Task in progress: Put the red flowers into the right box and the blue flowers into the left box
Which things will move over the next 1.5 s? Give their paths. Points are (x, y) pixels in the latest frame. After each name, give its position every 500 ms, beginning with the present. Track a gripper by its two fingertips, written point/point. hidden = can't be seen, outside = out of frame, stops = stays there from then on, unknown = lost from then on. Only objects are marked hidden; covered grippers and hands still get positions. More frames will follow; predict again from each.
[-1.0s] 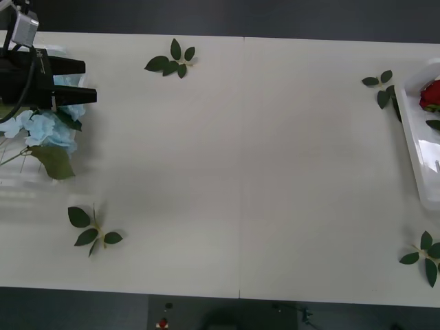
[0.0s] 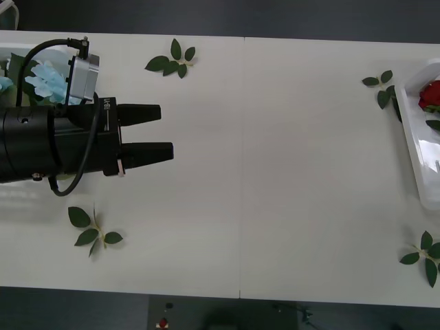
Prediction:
robot's left gripper: (170, 148)/(160, 114) (182, 158)/(169, 128) (180, 152)/(168, 127) (159, 167)/(151, 138)
robot's right gripper: outside (424, 148)/(413, 128) (391, 191)/(355, 155) (358, 189)/(331, 152)

